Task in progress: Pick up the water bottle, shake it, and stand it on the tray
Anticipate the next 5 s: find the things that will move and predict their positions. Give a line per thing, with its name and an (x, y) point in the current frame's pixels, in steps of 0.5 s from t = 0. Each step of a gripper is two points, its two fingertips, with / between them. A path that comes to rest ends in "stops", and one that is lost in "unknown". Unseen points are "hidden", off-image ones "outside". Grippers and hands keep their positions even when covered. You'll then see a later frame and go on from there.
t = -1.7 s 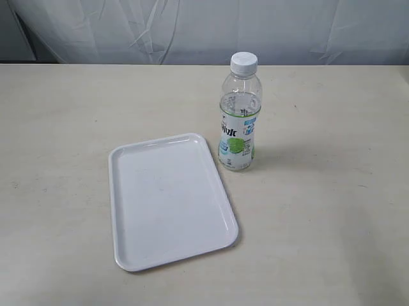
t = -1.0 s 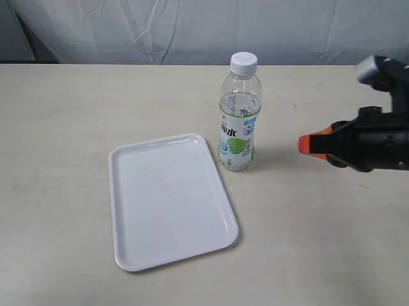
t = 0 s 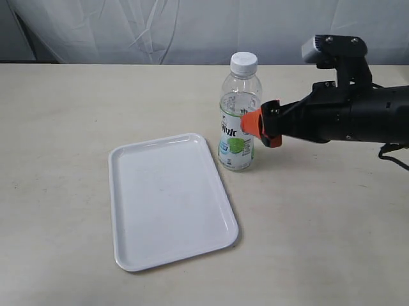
clear water bottle with white cap: (240, 113) (240, 113) (240, 113) (235, 114) (210, 113) (196, 123) (198, 97) (196, 137) (186, 110) (245, 83) (202, 79)
robot's right gripper: (240, 125)/(289, 113) (225, 110)/(274, 90) (211, 117)/(251, 102) (210, 111)/(242, 103) (173, 120)/(211, 107) (175, 124)/(220, 104) (152, 117)/(198, 94) (164, 146)/(207, 116) (118, 72)/(175, 45) (188, 63)/(243, 40) (181, 76)/(231, 53)

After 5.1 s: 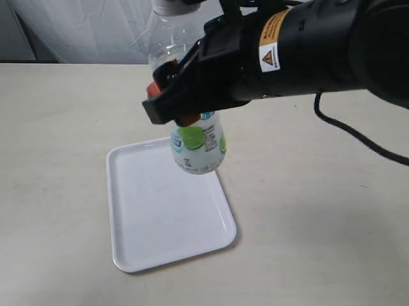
clear water bottle with white cap: (185, 85) (189, 56) (171, 100) (157, 134) (156, 133) stops
robot's right gripper: (160, 89)/(208, 62) (157, 61)/(203, 44) (135, 119)/(171, 99) (135, 140)/(168, 119) (135, 141)/(169, 121) (145, 145)/(189, 123) (183, 157)/(184, 156) (306, 181)/(307, 180) (357, 109)/(357, 109) outside outside

